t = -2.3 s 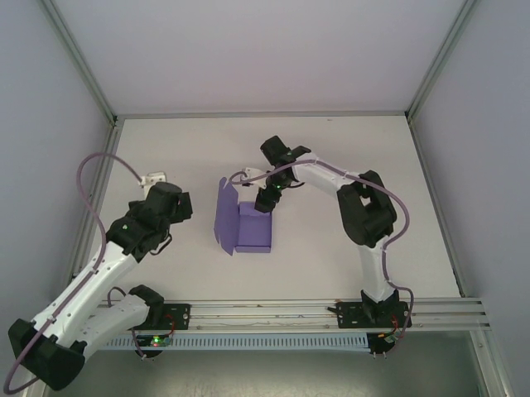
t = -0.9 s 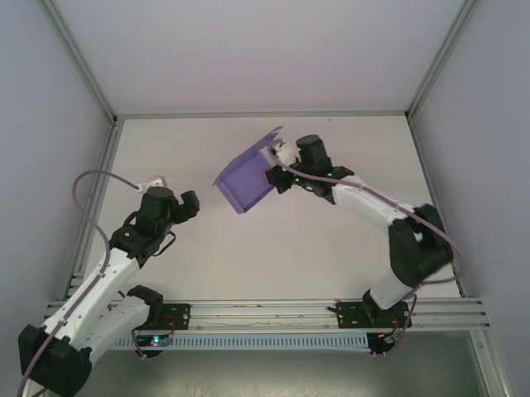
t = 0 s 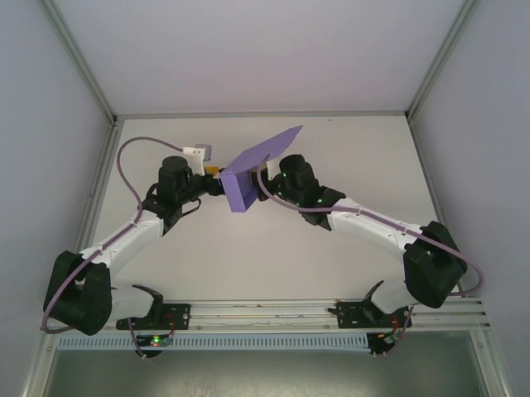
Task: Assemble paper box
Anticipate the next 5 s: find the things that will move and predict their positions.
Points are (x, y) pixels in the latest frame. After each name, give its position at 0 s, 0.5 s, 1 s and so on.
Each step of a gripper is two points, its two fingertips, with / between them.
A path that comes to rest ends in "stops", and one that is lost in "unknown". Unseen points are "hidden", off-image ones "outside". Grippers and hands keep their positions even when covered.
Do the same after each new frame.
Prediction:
purple paper box: (253, 168) (259, 182) (265, 196) (265, 200) (265, 199) (266, 200) (266, 200) (265, 197) (262, 193) (261, 190) (261, 187)
robot's left gripper: (222, 168)/(243, 170) (185, 183)/(214, 178) (167, 201)/(197, 194) (170, 201)/(200, 195) (172, 201)/(203, 196) (202, 188)/(229, 192) (225, 173)/(245, 188) (239, 186)/(240, 187) (237, 181)/(238, 181) (242, 168)/(243, 169) (241, 171)/(242, 171)
robot's right gripper: (252, 170)/(252, 170) (282, 174)/(283, 174) (288, 214)/(289, 214) (287, 213)/(295, 211) (283, 210)/(294, 208) (281, 186)/(309, 178) (276, 176)/(289, 156) (284, 177)/(286, 173) (286, 175)/(286, 174) (284, 168)/(285, 168) (281, 169)/(281, 169)

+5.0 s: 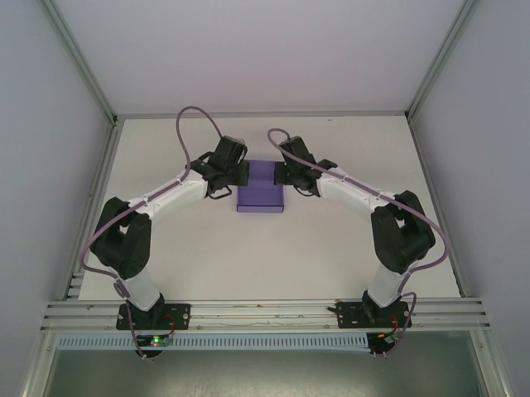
purple paper box: (261, 187) (265, 199) (266, 200) (263, 214) (263, 215) (262, 216) (260, 215) (258, 214) (256, 214) (259, 210) (260, 206)
robot's left gripper: (242, 170)/(242, 170) (244, 183)/(245, 183) (247, 184)/(247, 184) (235, 211)/(249, 212) (217, 205)/(245, 201) (215, 195)/(242, 188) (220, 201)/(244, 193) (232, 217)/(246, 212) (235, 214)/(244, 211) (240, 209)/(244, 206) (240, 209)/(244, 207)
robot's right gripper: (281, 169)/(281, 169) (284, 182)/(284, 182) (285, 184)/(286, 184) (285, 201)/(285, 201) (285, 206)/(286, 206) (286, 206)/(286, 206) (281, 208)/(284, 207) (281, 220)/(289, 218) (287, 218)/(315, 210) (278, 193)/(301, 193) (265, 198)/(276, 203)

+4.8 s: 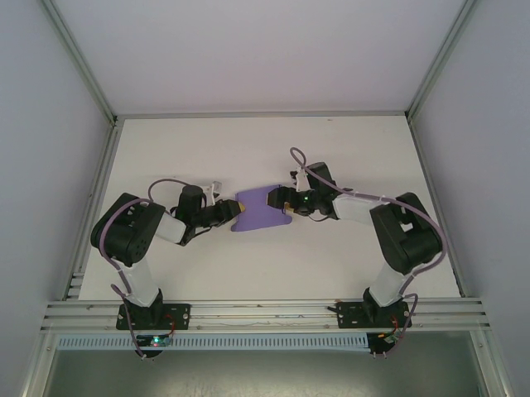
purple paper box: (260, 208) (261, 202) (272, 195) (284, 194) (287, 192) (282, 195) (270, 215) (265, 219) (264, 220) (262, 220) (260, 220)
robot's left gripper: (240, 209)/(244, 207) (237, 207)/(243, 203) (239, 174)/(265, 189) (258, 189)/(273, 218) (263, 186)/(273, 207) (264, 192)/(269, 204) (253, 215)/(256, 227) (250, 217)/(254, 228) stops
robot's right gripper: (268, 199)/(284, 203) (267, 192)/(273, 196) (288, 182)/(294, 190) (301, 181)/(304, 191) (295, 185)/(299, 196) (296, 173)/(303, 199) (319, 156)/(340, 162) (284, 196)/(304, 180) (283, 203)/(291, 194) (286, 202)/(286, 202) (279, 198)/(279, 198)

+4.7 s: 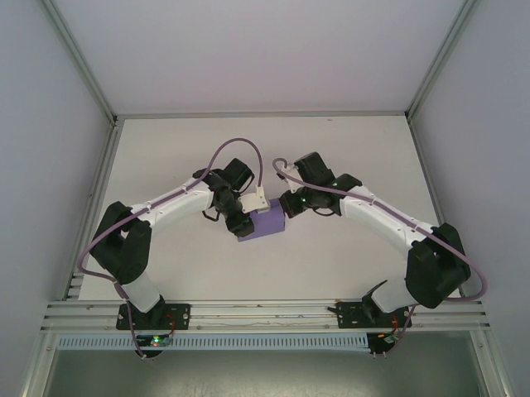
robot's left gripper: (247, 217)/(251, 230) (246, 218)/(251, 229) (245, 216)/(252, 231) (243, 203)/(256, 226) (225, 205)/(243, 216) (226, 212)/(242, 218) (221, 212)/(238, 217) (228, 217)/(234, 218) (230, 217)/(233, 218) stops
robot's right gripper: (281, 201)/(281, 201) (277, 198)/(278, 197) (281, 203)/(281, 203) (278, 207)/(278, 207) (279, 211)/(279, 211) (279, 210)/(280, 210) (281, 210)/(281, 210) (281, 210)/(281, 210) (280, 210)/(280, 210) (277, 213)/(284, 211) (276, 197)/(289, 195)

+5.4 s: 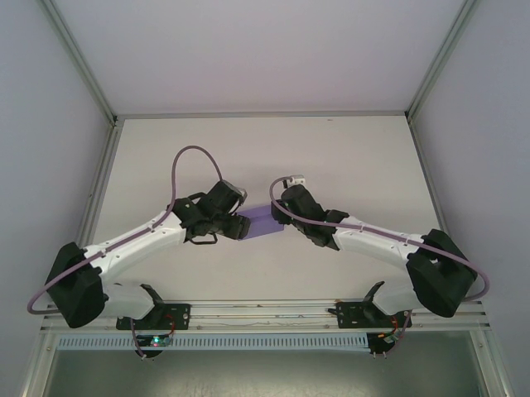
purple paper box: (259, 222) (259, 221) (259, 220) (263, 217) (265, 217) (264, 221) (263, 221) (263, 220) (263, 213) (264, 198) (266, 190)
robot's left gripper: (231, 220)/(246, 225) (221, 208)/(243, 212) (222, 216)/(237, 216) (237, 214)/(242, 214) (237, 213)/(244, 213) (223, 196)/(250, 199) (184, 186)/(214, 182) (174, 195)/(203, 189) (172, 200)/(201, 193) (166, 200)/(195, 193) (165, 204)/(195, 196)
robot's right gripper: (276, 202)/(287, 201) (275, 202)/(285, 202) (275, 202)/(284, 202) (283, 199)/(285, 200) (284, 200)/(288, 200) (279, 199)/(295, 198) (264, 224)/(269, 193) (268, 227)/(264, 203) (266, 218)/(264, 207) (266, 189)/(267, 177) (270, 195)/(273, 170)

